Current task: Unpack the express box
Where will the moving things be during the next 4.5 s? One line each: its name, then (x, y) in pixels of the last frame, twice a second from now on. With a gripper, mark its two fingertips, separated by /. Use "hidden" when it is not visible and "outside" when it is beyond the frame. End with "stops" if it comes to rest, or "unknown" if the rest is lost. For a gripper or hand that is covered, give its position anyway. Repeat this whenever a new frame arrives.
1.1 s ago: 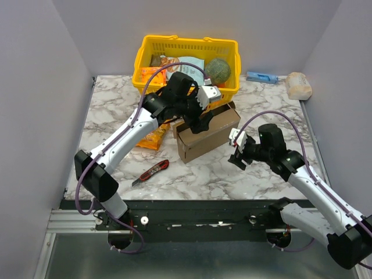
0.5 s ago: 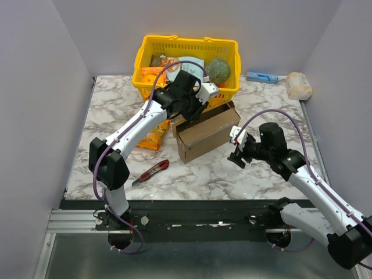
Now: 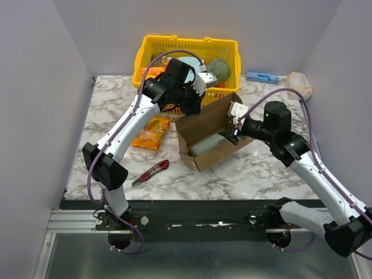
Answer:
brown cardboard box: (212, 133) (216, 145) (221, 143) (221, 142) (221, 141) (217, 142) (202, 148) (199, 149) (200, 153) (201, 159)
pale green oblong case: (209, 144) (212, 153) (216, 152) hidden hidden (231, 153) (258, 163) (271, 156) (263, 157) (263, 157)
robot's left gripper: (200, 112)/(200, 112) (204, 114)/(204, 114) (213, 109)/(213, 109) (213, 105)/(213, 105) (213, 105)/(213, 105) (211, 103)/(211, 103) (191, 109)/(191, 109) (200, 105)/(200, 108) (202, 91)/(205, 112) (153, 95)/(167, 110)
robot's right gripper: (218, 132)/(224, 116) (216, 149)/(219, 133) (217, 160)/(213, 141) (216, 163)/(209, 145) (213, 159)/(207, 146) (220, 151)/(219, 142) (248, 164)/(253, 156) (262, 151)/(272, 147) (257, 140)/(274, 130) (266, 117)/(288, 111)

